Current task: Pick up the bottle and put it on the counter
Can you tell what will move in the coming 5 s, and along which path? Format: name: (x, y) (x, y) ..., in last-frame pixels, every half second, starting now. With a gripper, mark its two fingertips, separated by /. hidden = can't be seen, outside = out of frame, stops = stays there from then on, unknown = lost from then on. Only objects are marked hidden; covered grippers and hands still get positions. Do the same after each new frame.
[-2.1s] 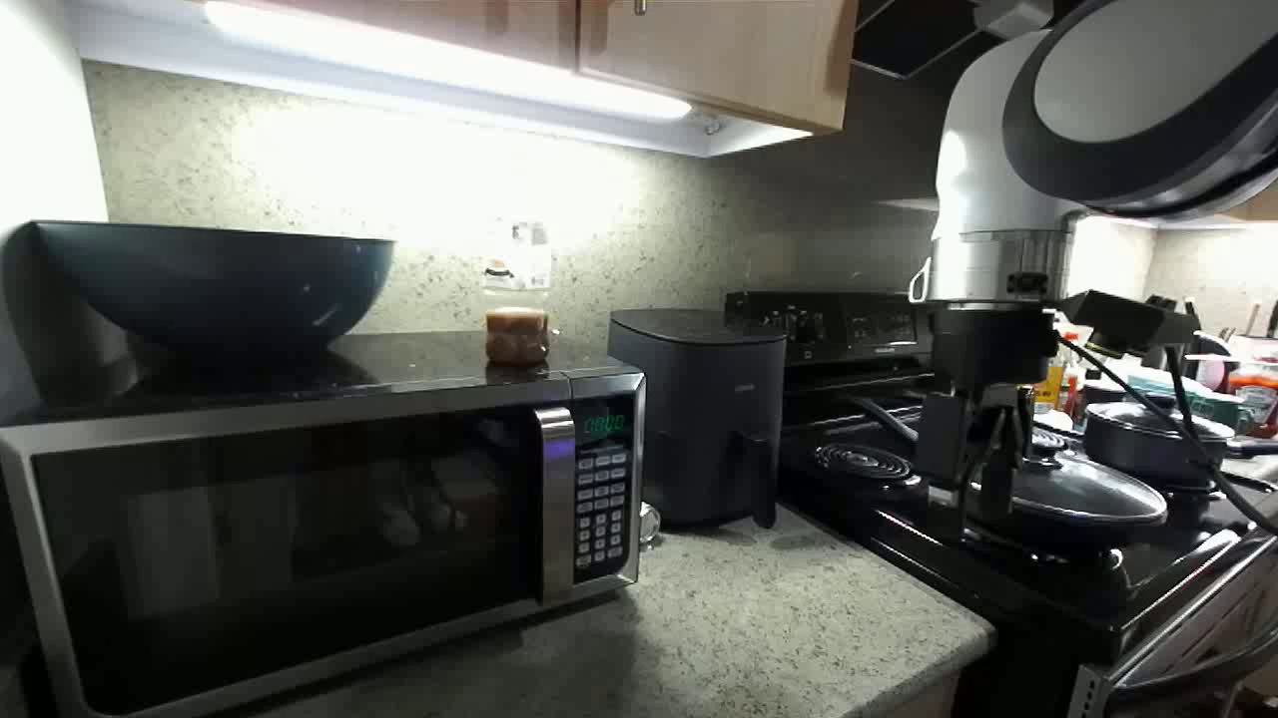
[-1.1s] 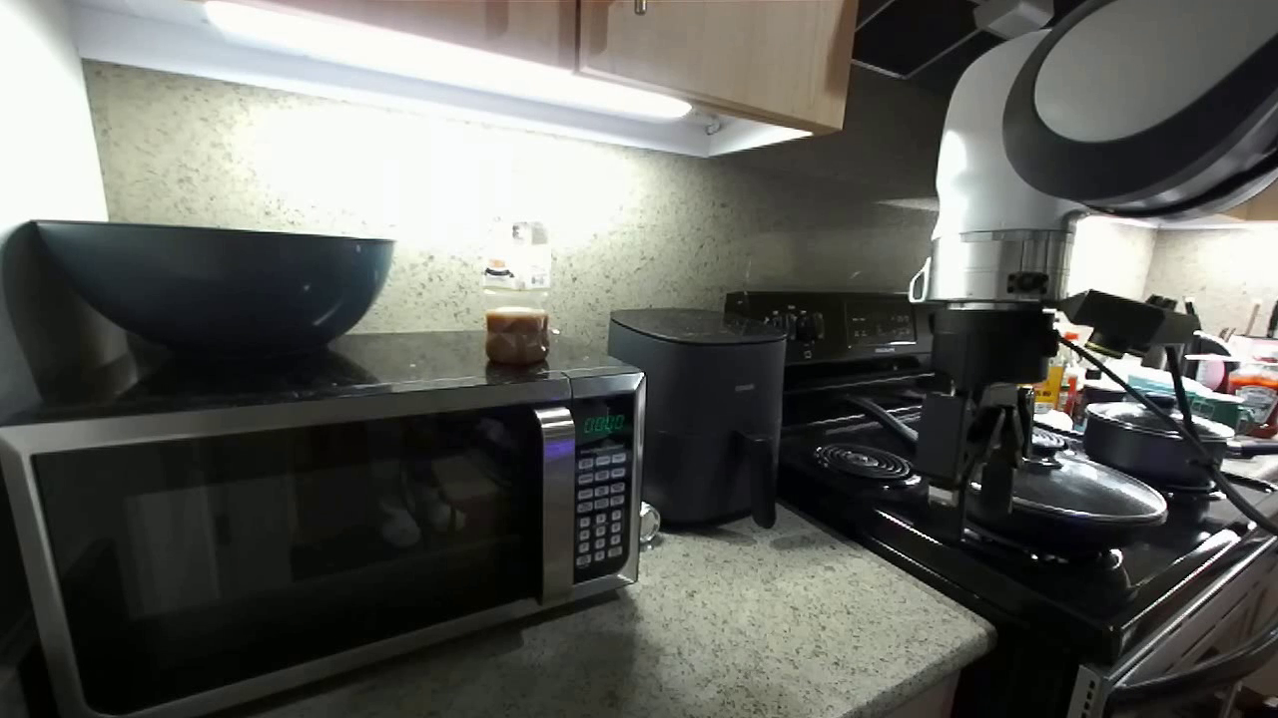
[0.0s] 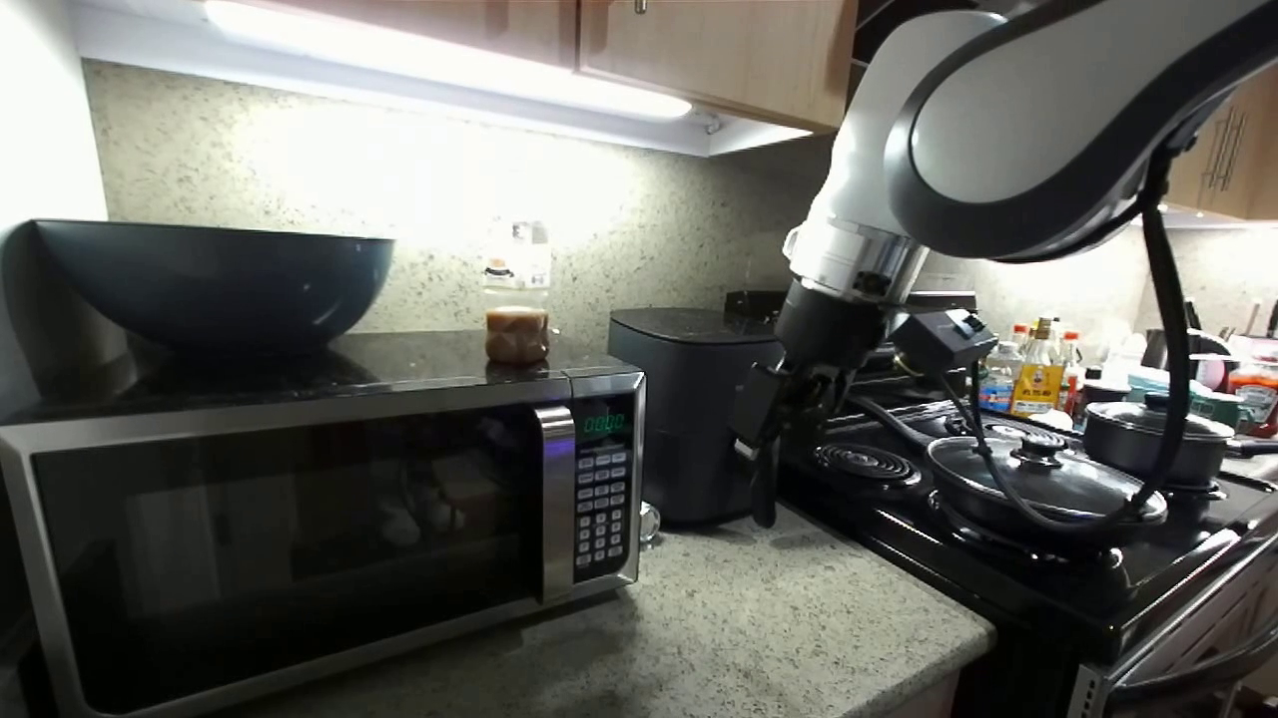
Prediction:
clear plastic bottle with brown liquid: (517, 281) (517, 281) (517, 281) (517, 281) (517, 281) (517, 281) (511, 281) (489, 280) (476, 279) (467, 279) (458, 279)
gripper: (793, 455)/(743, 479) (754, 425)/(702, 447) (670, 361)/(611, 383) (660, 349)/(599, 367) (597, 249)/(532, 251) (584, 244)/(517, 243) (578, 224)/(515, 219) (526, 239)/(458, 229) (484, 236)/(445, 230) (468, 231)/(462, 230) (480, 239)/(443, 232)

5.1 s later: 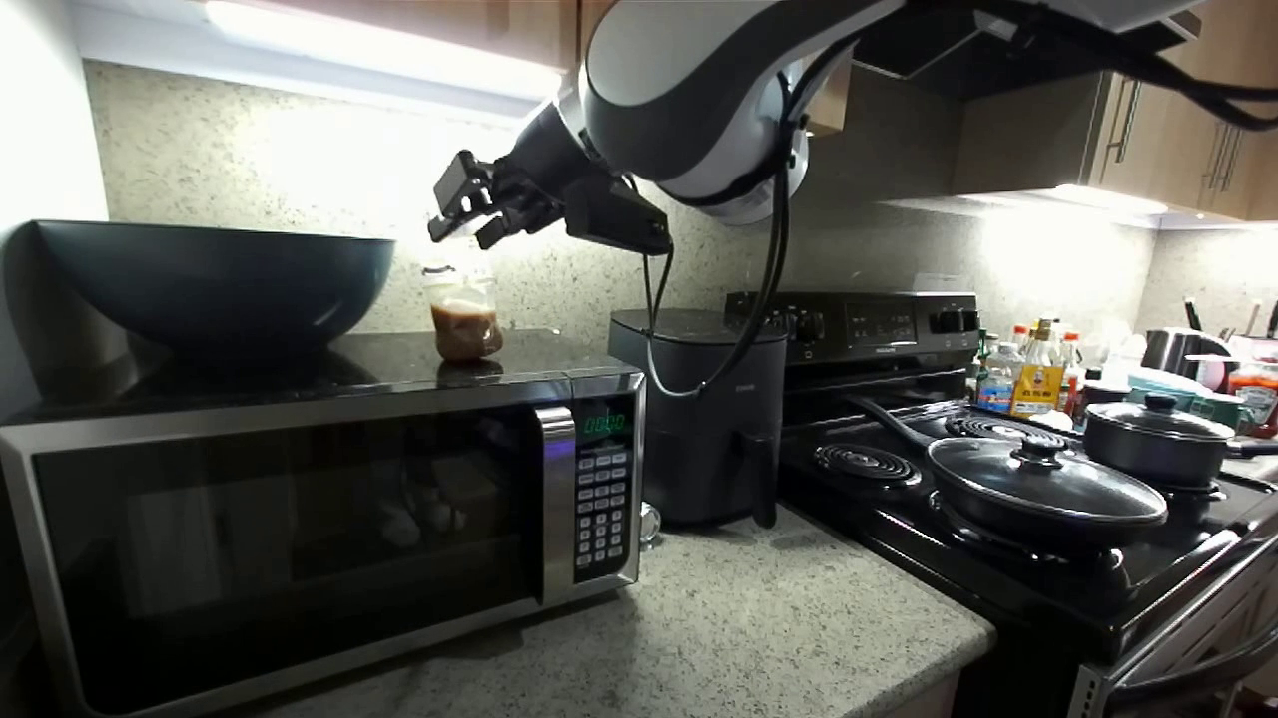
clear plastic bottle with brown liquid: (457, 279) (459, 281) (459, 281) (459, 281) (459, 281) (458, 281) (447, 281) (429, 281) (419, 283) stops
gripper: (478, 241)/(436, 234) (472, 245)/(396, 232) (529, 246)/(457, 232) (534, 252)/(463, 239) (520, 264)/(451, 256) (497, 260)/(425, 250) (478, 256)/(405, 243) (455, 254)/(410, 246) (443, 253)/(404, 246) (468, 252)/(396, 240) (462, 206)/(383, 195)

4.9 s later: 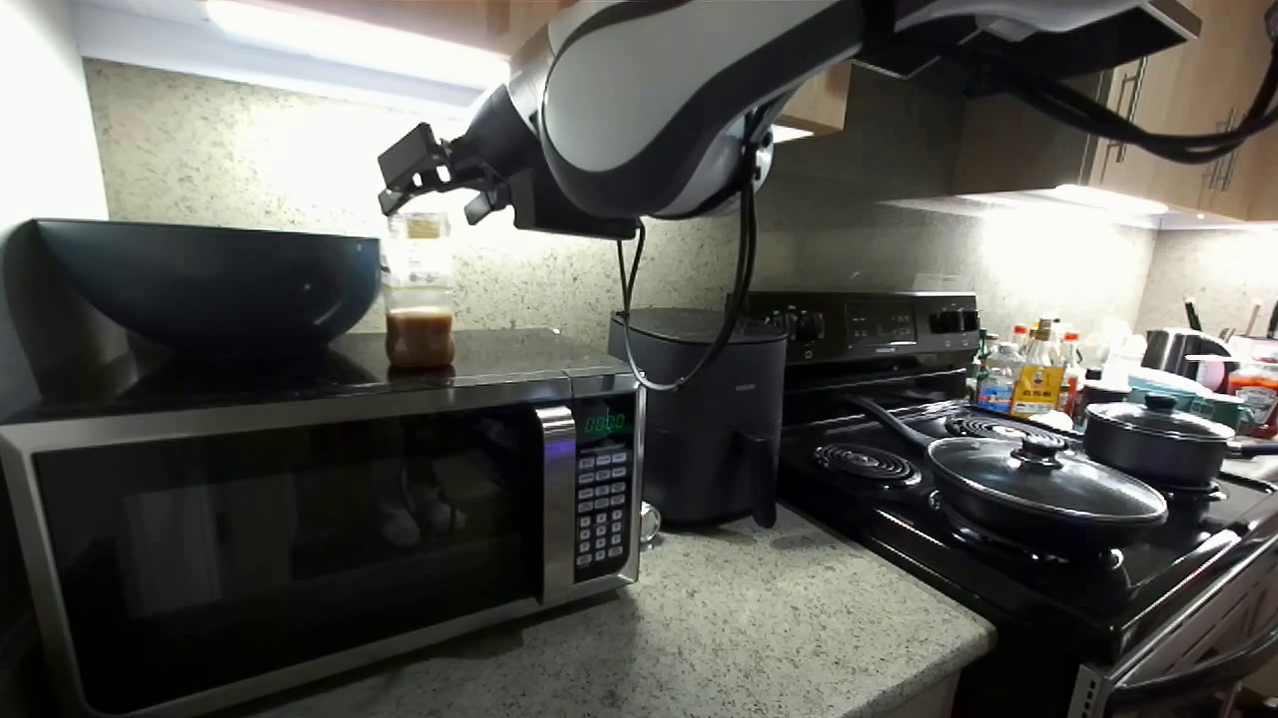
clear plastic bottle with brown liquid: (417, 283) (417, 283) (405, 282) (401, 281) (401, 281) (401, 281) (401, 281) (401, 282) (399, 283) (410, 279) (478, 268)
gripper: (465, 219)/(388, 209) (450, 197)/(385, 187) (425, 194)/(399, 190) (427, 186)/(410, 184) (441, 185)/(382, 177) (446, 164)/(359, 151) (448, 171)/(362, 159) (425, 177)/(338, 163) (403, 179)/(355, 171) (395, 178)/(363, 172) (476, 175)/(449, 172)

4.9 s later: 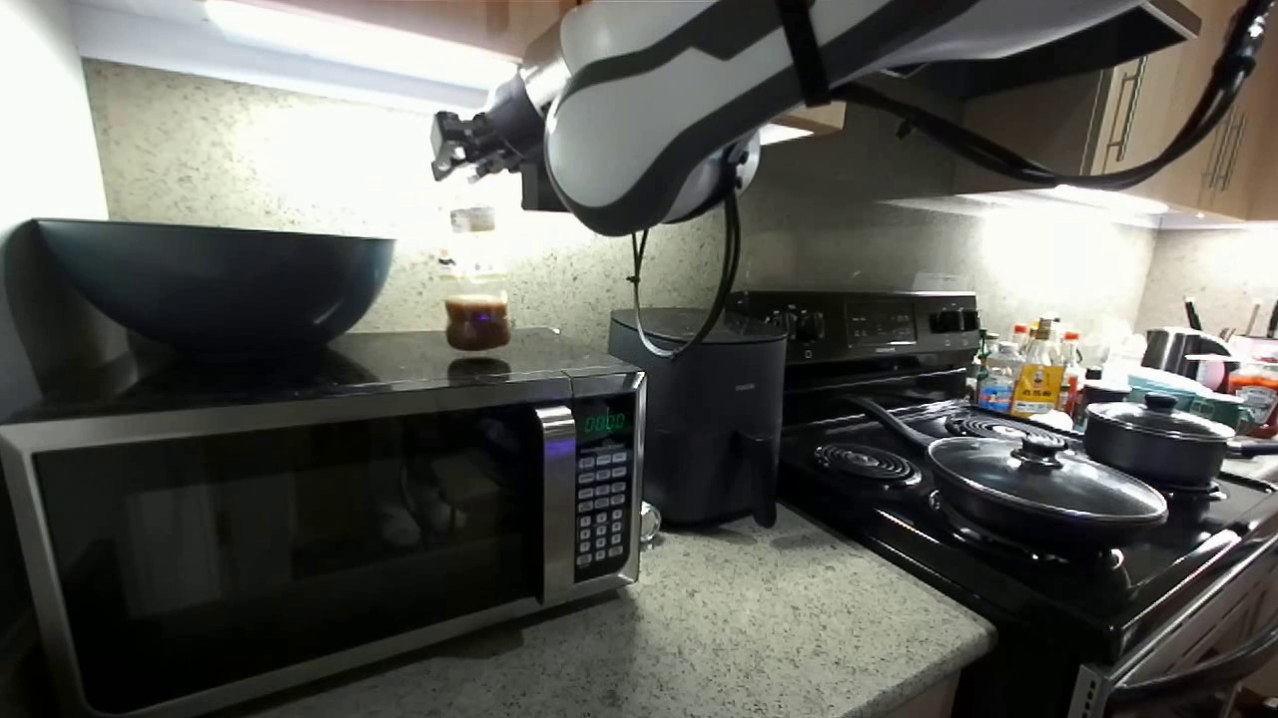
clear plastic bottle with brown liquid: (473, 267) (510, 271) (547, 275) (588, 274) (640, 266) (671, 261) (690, 257) (727, 248) (750, 247) (736, 259) (724, 268)
gripper: (462, 178)/(434, 175) (551, 179)/(525, 173) (580, 199)/(554, 190) (584, 198)/(558, 190) (641, 197)/(617, 195) (683, 184)/(659, 180) (684, 191)/(660, 187) (744, 177)/(722, 173) (767, 182)/(745, 178) (751, 198)/(730, 193) (733, 206)/(712, 201)

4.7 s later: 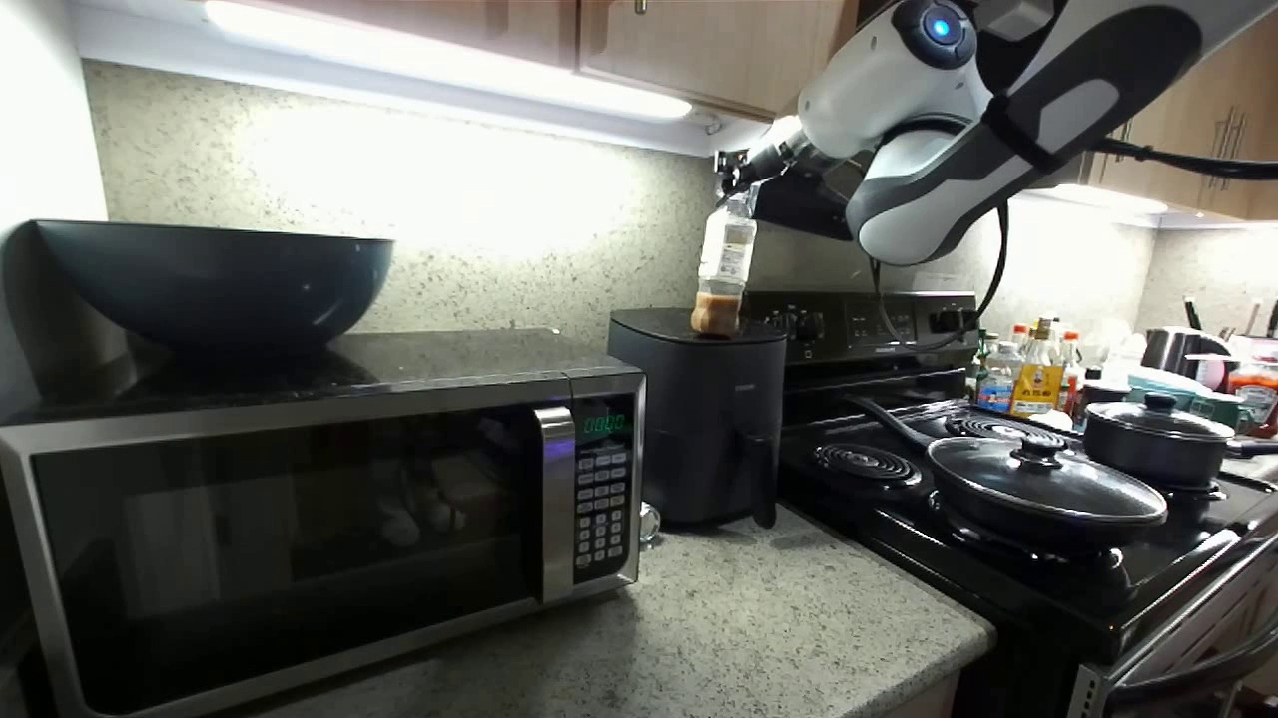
clear plastic bottle with brown liquid: (725, 267) (723, 268) (721, 269) (718, 269) (711, 267) (701, 265) (693, 273) (672, 368) (738, 579) (759, 582) (761, 582)
gripper: (740, 206)/(719, 201) (732, 209)/(704, 202) (728, 204)/(676, 191) (724, 202)/(671, 189) (711, 202)/(678, 194) (701, 196)/(694, 194) (685, 190)/(679, 188) (674, 176)/(668, 175) (688, 180)/(668, 175) (695, 187)/(665, 181) (754, 215)/(699, 206)

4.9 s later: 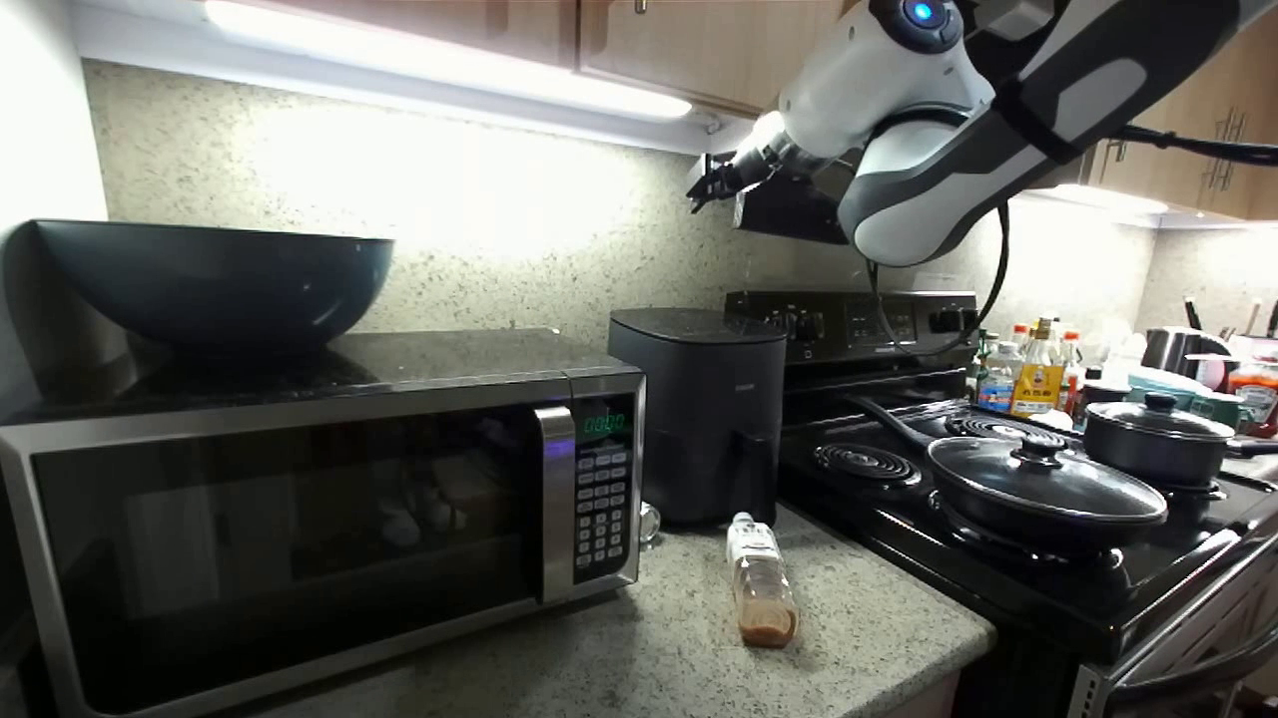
gripper: (747, 216)/(695, 207) (758, 214)/(700, 205) (770, 275)/(712, 265) (786, 301)/(725, 290) (794, 349)/(733, 338) (818, 451)/(753, 438) (821, 460)/(756, 447) (829, 486)/(761, 471) (829, 501)/(759, 484) (842, 520)/(769, 502) (866, 555)/(789, 534)

